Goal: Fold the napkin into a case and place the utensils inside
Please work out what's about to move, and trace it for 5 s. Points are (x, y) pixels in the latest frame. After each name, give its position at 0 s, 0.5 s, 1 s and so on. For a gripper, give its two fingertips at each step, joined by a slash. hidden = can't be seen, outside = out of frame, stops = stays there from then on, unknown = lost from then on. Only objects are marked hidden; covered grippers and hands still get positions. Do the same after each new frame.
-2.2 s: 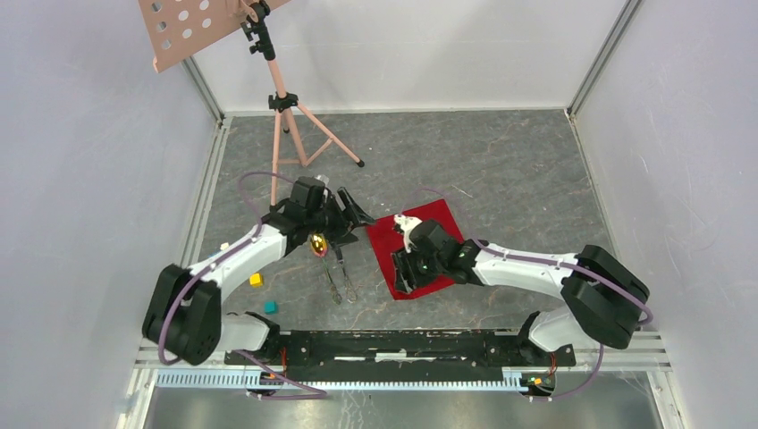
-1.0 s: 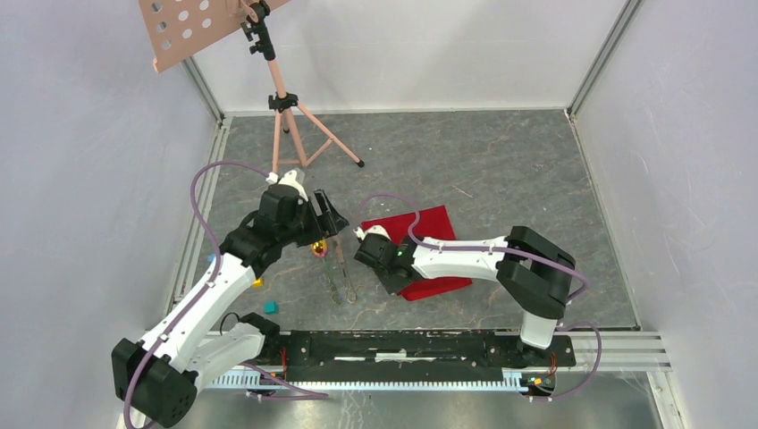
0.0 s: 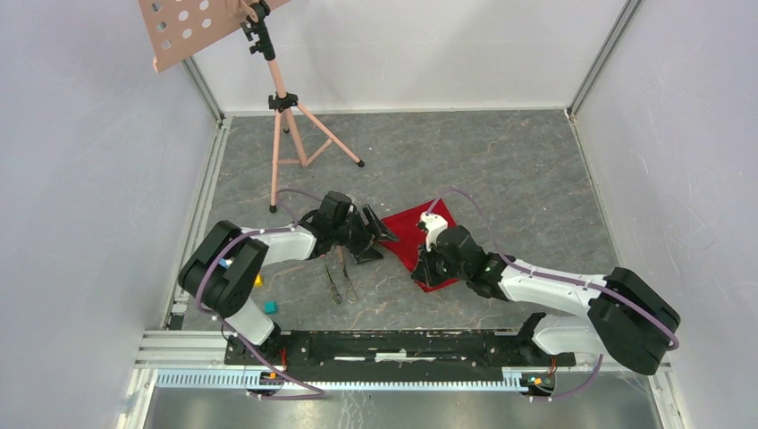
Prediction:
robot's left gripper: (383, 255)/(398, 239) (384, 243)/(394, 232) (374, 235)/(386, 222) (375, 231)/(378, 228) (367, 239)/(367, 239) (376, 228)/(376, 228) (383, 229)/(383, 229) (384, 228)/(384, 228) (385, 228)/(385, 228) (385, 231)/(385, 231) (380, 233)/(380, 233)
robot's right gripper: (412, 275)/(412, 275) (415, 274)/(415, 274) (415, 273)/(415, 273) (414, 275)/(414, 275) (409, 295)/(409, 295) (412, 294)/(412, 294) (419, 291)/(419, 291) (422, 289)/(424, 288) (410, 284)/(427, 271) (399, 277)/(419, 259) (403, 262)/(403, 262)

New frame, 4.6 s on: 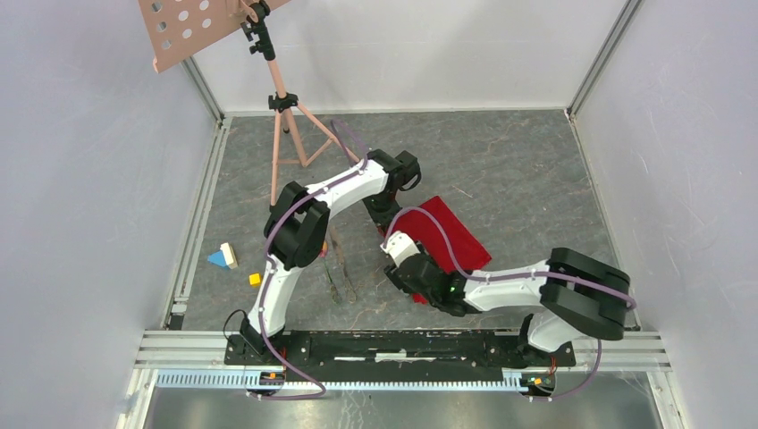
robot's left gripper: (384, 231)/(384, 231) (378, 232)/(378, 232) (377, 235)/(377, 235) (389, 229)/(389, 229) (379, 223)/(405, 214) (372, 235)/(398, 225) (387, 239)/(408, 224) (395, 235)/(414, 220) (403, 231)/(406, 228) (415, 223)/(415, 223) (414, 224)/(414, 224)
robot's right gripper: (399, 273)/(415, 259) (402, 263)/(402, 263) (393, 272)/(393, 272) (408, 264)/(408, 264) (414, 269)/(414, 269) (424, 267)/(424, 267) (427, 266)/(427, 266) (432, 263)/(432, 263) stops

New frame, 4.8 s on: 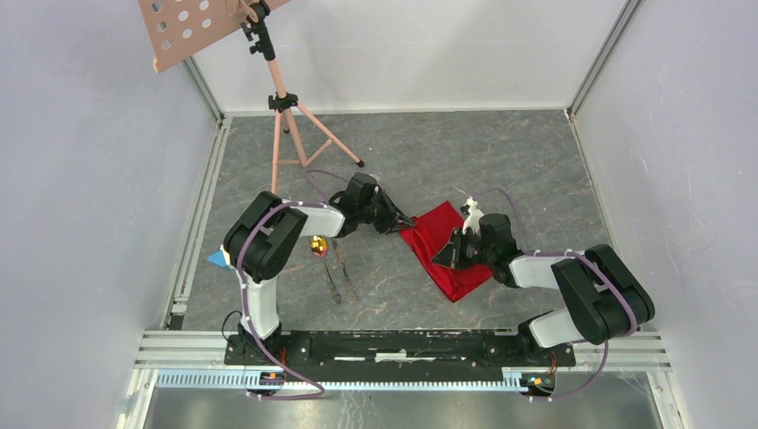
red napkin: (450, 251) (451, 252) (452, 252) (454, 252) (452, 251) (452, 248) (454, 245) (455, 242) (454, 242) (447, 242) (433, 247)
robot's left gripper: (414, 224)/(414, 224) (417, 225)/(417, 225) (418, 227)/(418, 227) (418, 226)/(418, 226) (416, 225)/(416, 225) (416, 225)/(416, 225) (417, 221)/(421, 217) (429, 234)/(432, 231) (419, 234)/(425, 231) (400, 249)/(406, 245) (373, 245)/(381, 237)
robot's right gripper: (433, 259)/(433, 259) (435, 257)/(436, 257) (427, 243)/(437, 239) (406, 242)/(410, 241) (427, 268)/(432, 265) (454, 274)/(462, 272) (457, 269)/(464, 267) (458, 265)/(467, 263) (460, 260)/(472, 255) (460, 264)/(467, 262) (414, 273)/(423, 272)

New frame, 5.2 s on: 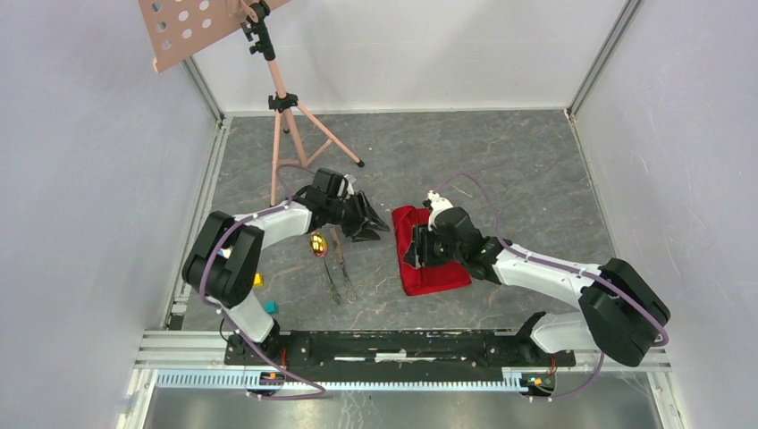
robot's left gripper: (381, 237)/(389, 230) (395, 249)/(404, 243) (394, 257)/(400, 253) (392, 268)/(398, 264) (392, 266)/(398, 262) (394, 271)/(402, 266) (399, 283)/(403, 281) (402, 284)/(405, 282) (402, 284)/(405, 282) (403, 279)/(408, 277) (404, 242)/(407, 239)
robot's right gripper: (405, 258)/(418, 255) (417, 280)/(431, 276) (413, 280)/(426, 279) (412, 283)/(419, 282) (419, 278)/(419, 278) (415, 275)/(424, 274) (412, 281)/(421, 281) (410, 281)/(416, 280) (413, 283)/(415, 282) (422, 278)/(422, 278) (427, 277)/(427, 277)

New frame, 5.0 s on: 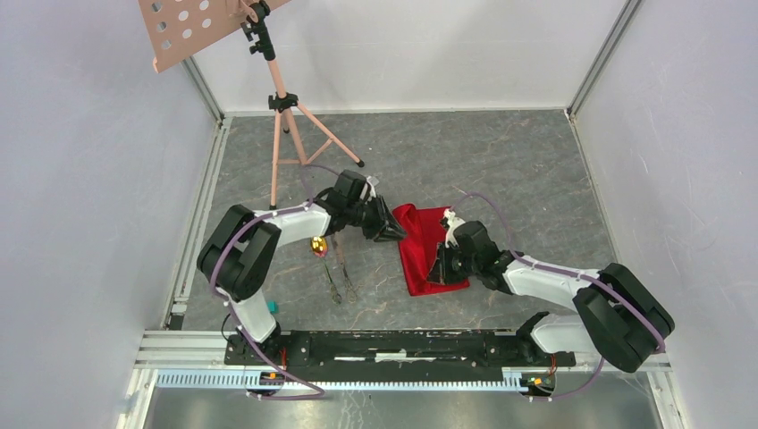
robot's left gripper: (403, 237)/(406, 235) (407, 213)/(409, 211) (409, 219)/(410, 218) (409, 219)/(410, 218) (410, 220)/(410, 220) (410, 221)/(410, 220) (410, 221)/(411, 220) (404, 211)/(413, 202) (374, 231)/(389, 223) (402, 274)/(425, 274) (451, 285)/(473, 293)
robot's right gripper: (427, 278)/(427, 278) (428, 279)/(428, 279) (424, 272)/(433, 270) (393, 224)/(399, 223) (400, 255)/(404, 253) (411, 273)/(415, 270) (419, 291)/(424, 288) (431, 259)/(441, 256) (400, 271)/(410, 268) (460, 231)/(482, 230) (476, 239)/(497, 243)

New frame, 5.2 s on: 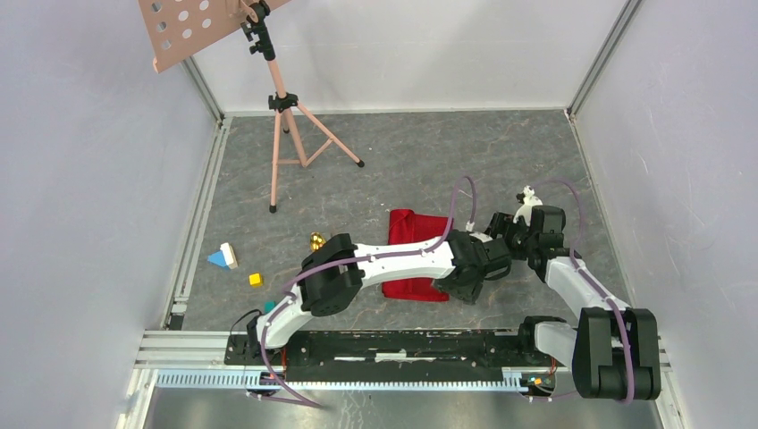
robot's left gripper: (443, 290)/(464, 299) (438, 291)/(456, 299) (438, 290)/(450, 296) (441, 292)/(441, 292) (436, 284)/(436, 284) (436, 283)/(436, 283) (439, 285)/(439, 285) (432, 282)/(446, 286) (400, 230)/(402, 230) (408, 236)/(408, 236) (407, 240)/(407, 240)
robot's right gripper: (476, 241)/(497, 245) (475, 248)/(495, 251) (474, 249)/(495, 252) (473, 244)/(494, 248) (447, 242)/(461, 248) (440, 246)/(448, 252) (442, 244)/(446, 247) (442, 241)/(442, 241) (443, 231)/(443, 231) (444, 228)/(444, 228) (436, 227)/(436, 227)

